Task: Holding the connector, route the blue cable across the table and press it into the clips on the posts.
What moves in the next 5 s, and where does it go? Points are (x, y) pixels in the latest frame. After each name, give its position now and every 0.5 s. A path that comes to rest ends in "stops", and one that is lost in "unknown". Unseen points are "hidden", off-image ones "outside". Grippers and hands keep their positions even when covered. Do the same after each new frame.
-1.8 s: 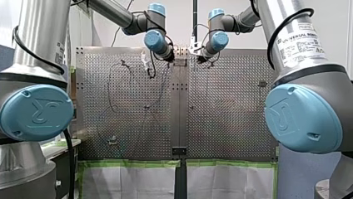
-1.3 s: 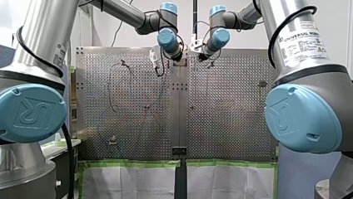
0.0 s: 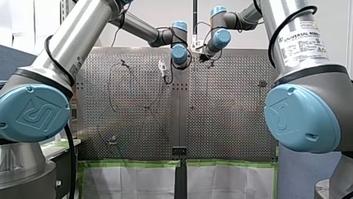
blue cable with connector: (137, 95) (137, 95) (137, 96) (139, 97) (141, 99) (143, 100) (144, 100) stops
robot's left gripper: (182, 64) (182, 65) (181, 70) (181, 81) (181, 101) (181, 106) (184, 107) (184, 106) (183, 108) (180, 103) (183, 106)
robot's right gripper: (201, 58) (201, 58) (202, 65) (203, 79) (206, 91) (208, 104) (209, 108) (212, 106) stops

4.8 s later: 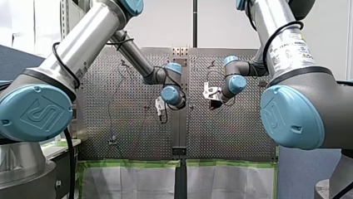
robot's left gripper: (183, 103) (184, 110) (184, 111) (184, 104) (184, 107) (186, 103) (199, 101) (206, 111) (208, 111) (208, 106) (210, 108)
robot's right gripper: (211, 105) (213, 108) (215, 107) (219, 105) (222, 106) (223, 107) (227, 106) (230, 104) stops

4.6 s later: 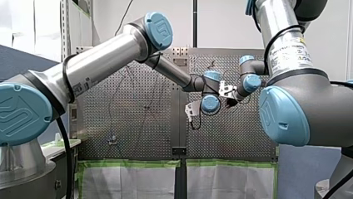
blue cable with connector: (153, 98) (153, 98) (153, 98) (154, 96) (155, 94) (156, 92) stops
robot's left gripper: (208, 106) (210, 108) (211, 107) (210, 101) (206, 83) (208, 76) (207, 69) (206, 65) (203, 67) (204, 71) (204, 75)
robot's right gripper: (228, 103) (228, 103) (227, 103) (227, 93) (227, 82) (226, 71) (224, 63) stops

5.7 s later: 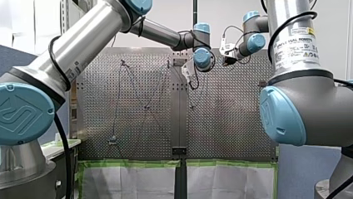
robot's left gripper: (206, 65) (202, 54) (202, 39) (202, 23) (204, 41) (204, 71) (194, 92) (176, 100) (170, 108) (164, 125) (161, 129)

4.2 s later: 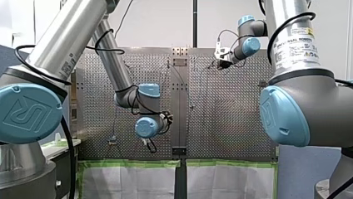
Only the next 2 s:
robot's left gripper: (169, 116) (161, 129) stops

